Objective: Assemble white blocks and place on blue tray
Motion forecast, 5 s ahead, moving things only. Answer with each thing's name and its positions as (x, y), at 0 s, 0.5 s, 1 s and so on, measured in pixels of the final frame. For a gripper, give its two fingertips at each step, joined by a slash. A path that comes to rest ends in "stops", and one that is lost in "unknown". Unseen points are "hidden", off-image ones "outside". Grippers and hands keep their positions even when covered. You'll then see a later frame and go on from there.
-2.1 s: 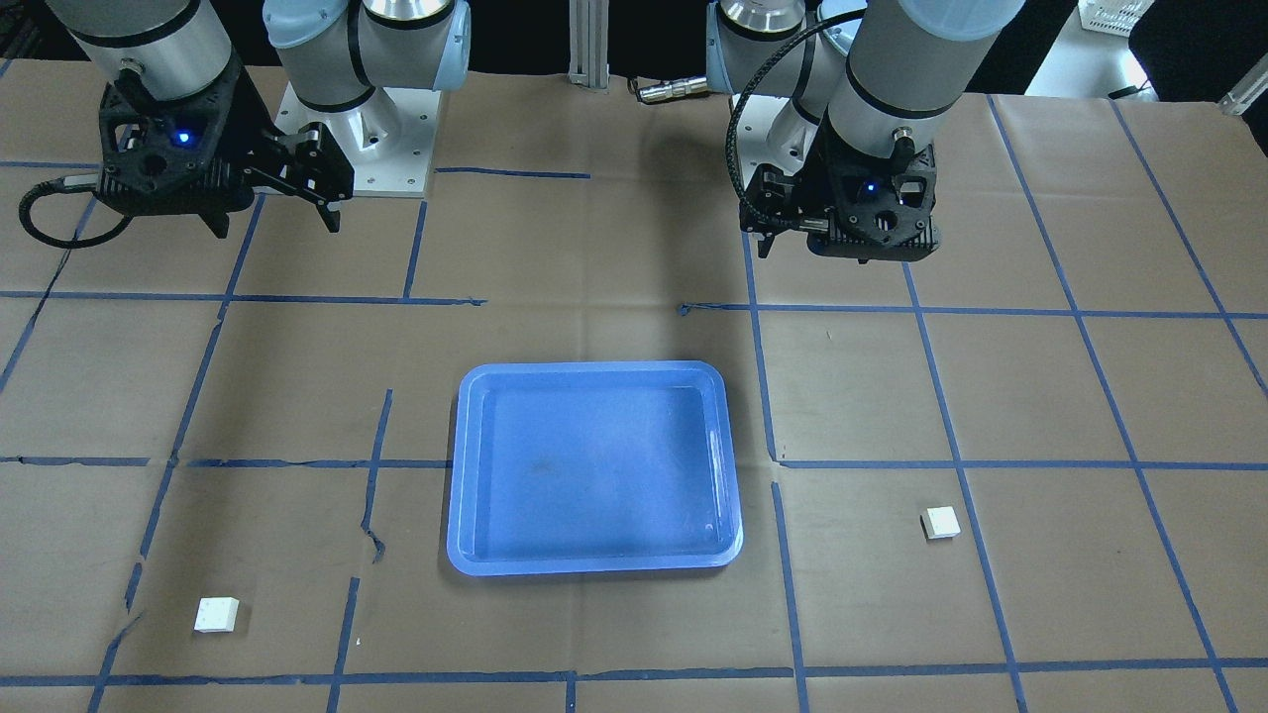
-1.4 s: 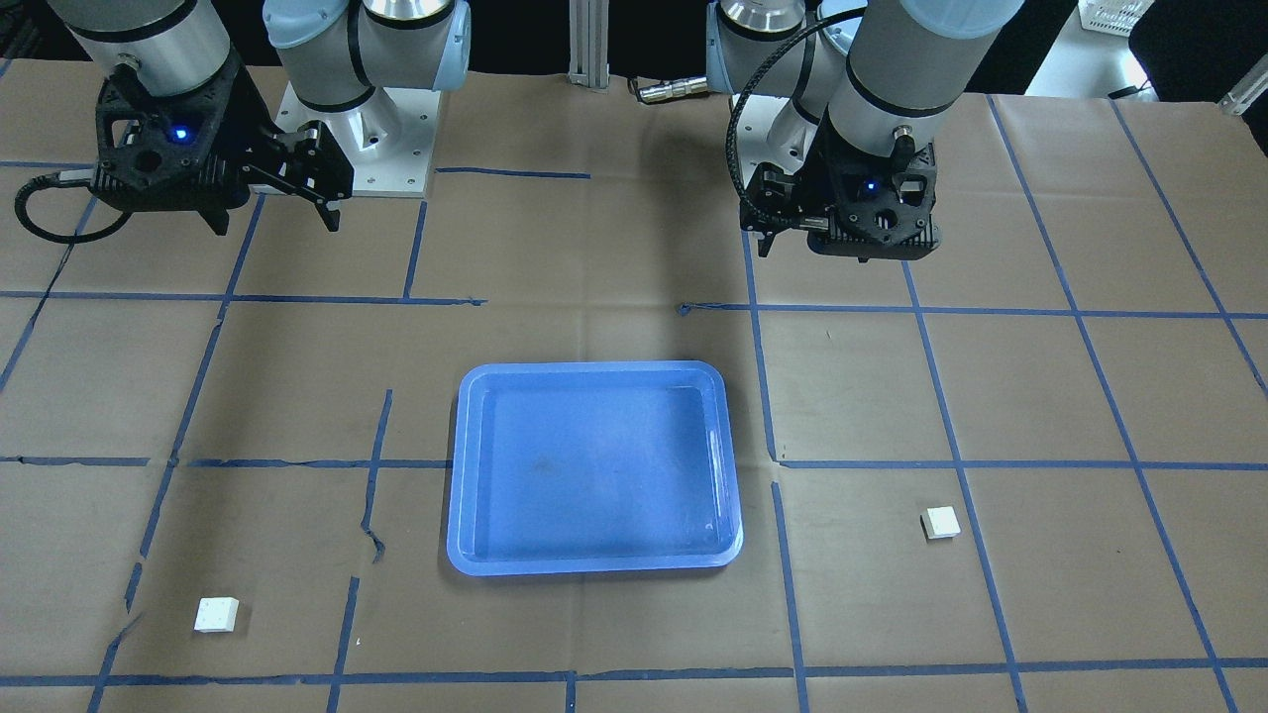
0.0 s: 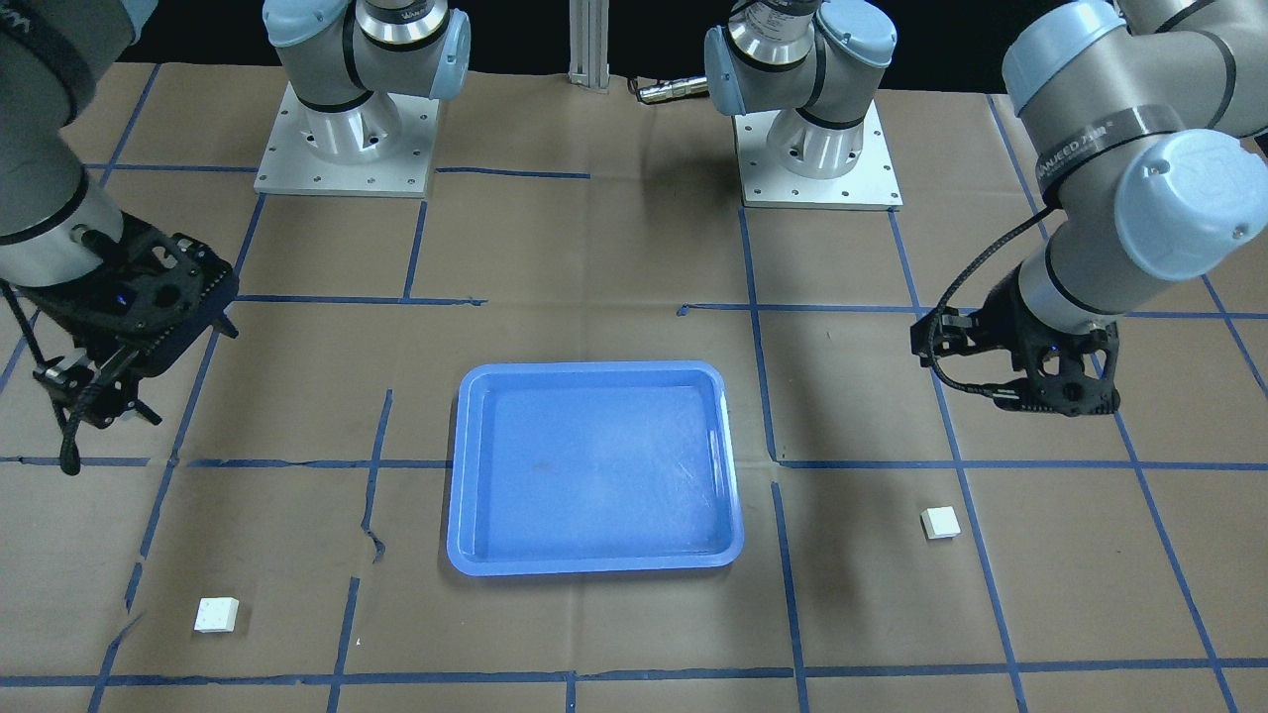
small white block: (216, 616) (216, 616) (216, 616) (216, 616) (216, 616) (216, 616) (216, 616) (216, 616) (213, 613) (199, 613) (172, 591)
small white block: (939, 523) (939, 523) (939, 523) (939, 523) (939, 523) (939, 523) (939, 523) (939, 523) hidden hidden (643, 420)
robot's left gripper: (1003, 360)/(919, 355) (1026, 456)/(945, 449) (1003, 516)/(928, 509) (981, 535)/(913, 529) (971, 525)/(906, 519) (970, 524)/(912, 519) (964, 524)/(920, 520) (955, 516)/(928, 514) (868, 488)/(839, 479) (718, 450)/(694, 433) (652, 425)/(635, 405)
robot's right gripper: (235, 336)/(162, 411) (129, 419)/(88, 515) (101, 528)/(72, 630) (161, 572)/(136, 667) (205, 572)/(183, 660) (218, 560)/(200, 643) (222, 559)/(205, 639) (223, 571)/(210, 631) (222, 584)/(213, 624) (202, 599)/(193, 632) (172, 581)/(161, 617)

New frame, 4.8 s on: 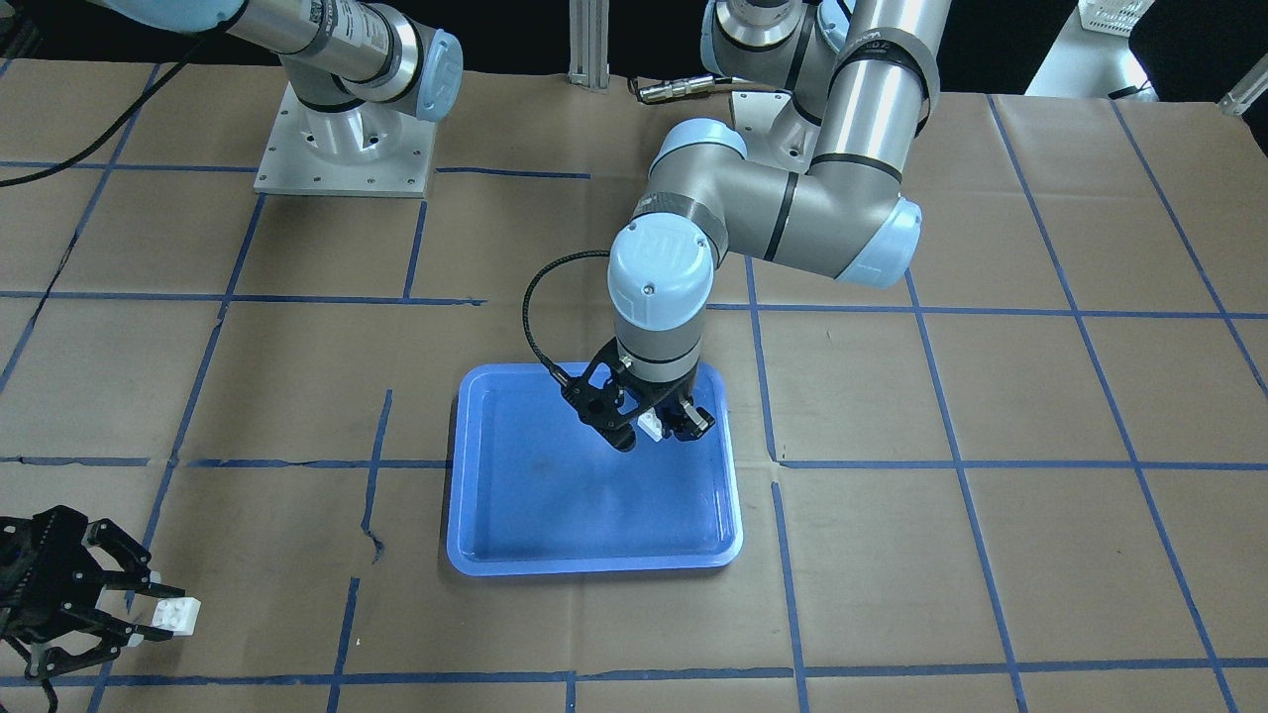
small white block: (176, 616) (163, 543) (178, 507) (195, 471) (206, 455) (217, 453) (249, 449) (299, 443) (357, 442) (426, 449) (485, 455)
small white block: (650, 422) (629, 416) (626, 429) (623, 443) stops
robot's left gripper: (666, 430)/(646, 411) (637, 427)/(629, 403) (626, 444)/(628, 419) (624, 453)/(626, 427) (624, 457)/(625, 432) (621, 466)/(624, 418) (620, 468)/(624, 410) (629, 457)/(631, 395) (648, 422)/(648, 358) (690, 398)/(683, 332) (765, 365)/(733, 301)
robot's right gripper: (179, 596)/(168, 630) (169, 528)/(158, 564) (192, 449)/(183, 484) (206, 438)/(198, 473) (210, 437)/(203, 472) (220, 435)/(214, 470) (249, 433)/(244, 466) (294, 429)/(290, 461) (360, 425)/(356, 455) (463, 436)/(457, 465) (540, 447)/(534, 475)

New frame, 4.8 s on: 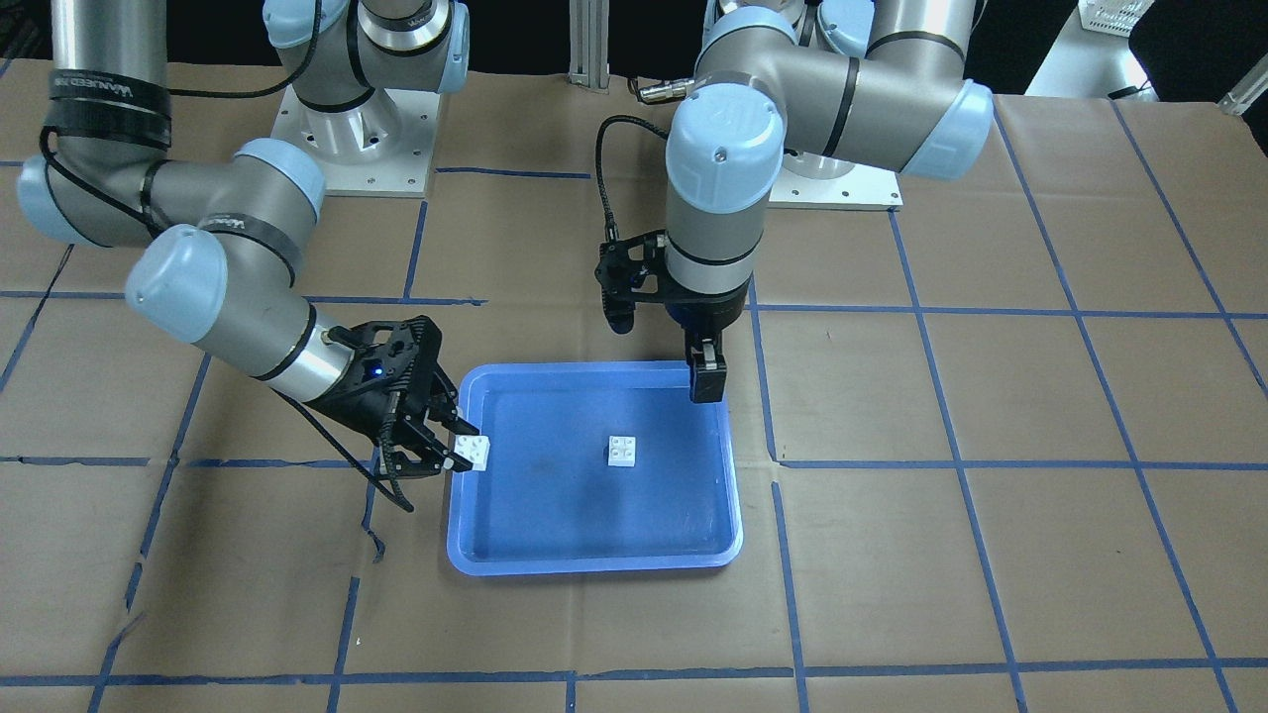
small white block: (472, 454) (512, 456) (552, 459) (584, 460) (588, 456) (592, 451) stops
robot's left gripper: (737, 379)/(716, 313) (810, 346)/(757, 290) (856, 305)/(782, 272) (876, 264)/(793, 252) (879, 245)/(785, 239) (872, 263)/(778, 251) (885, 269)/(793, 256) (906, 277)/(813, 266) stops
robot's right gripper: (516, 444)/(509, 472) (564, 450)/(558, 477) (575, 455)/(570, 480) (588, 443)/(585, 468) (590, 440)/(586, 465) stops

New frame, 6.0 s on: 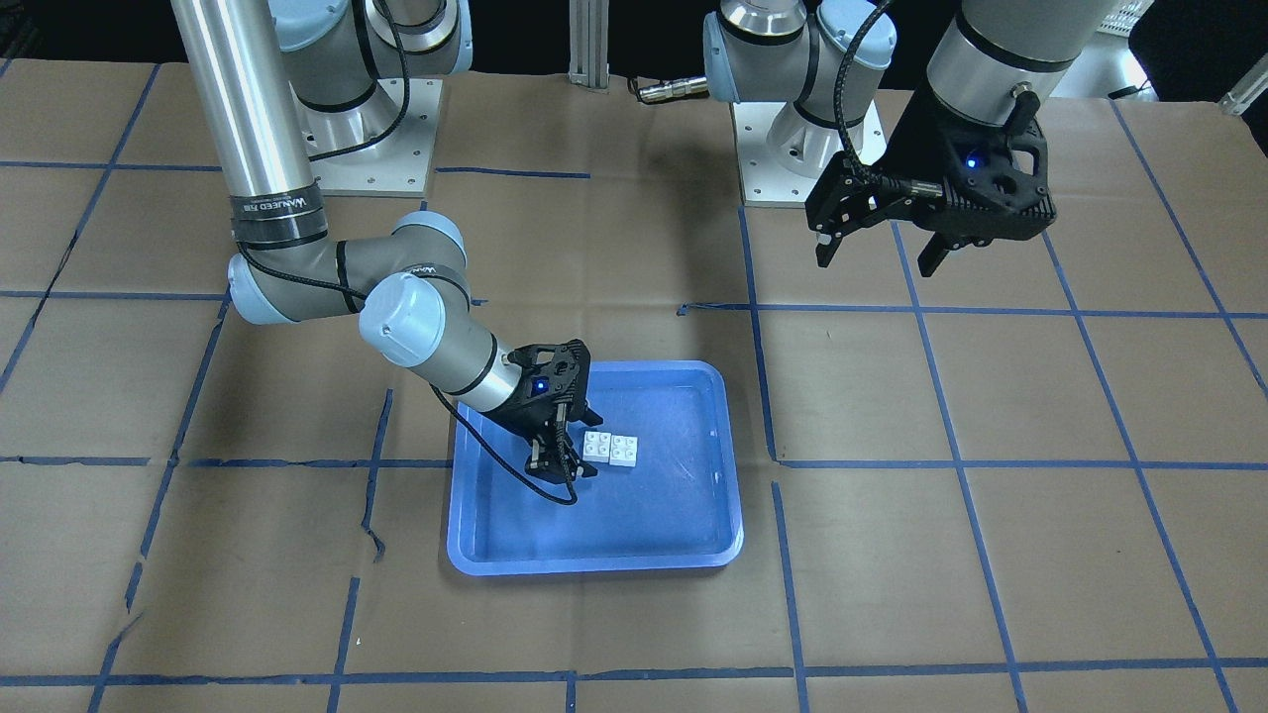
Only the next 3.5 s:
robot's right gripper: (595, 419)/(587, 479) (589, 425)/(578, 490) (543, 409)/(521, 480) (434, 355)/(389, 427) (352, 326)/(264, 370) (352, 295)/(254, 295) (371, 275)/(274, 265) (344, 280)/(247, 266)

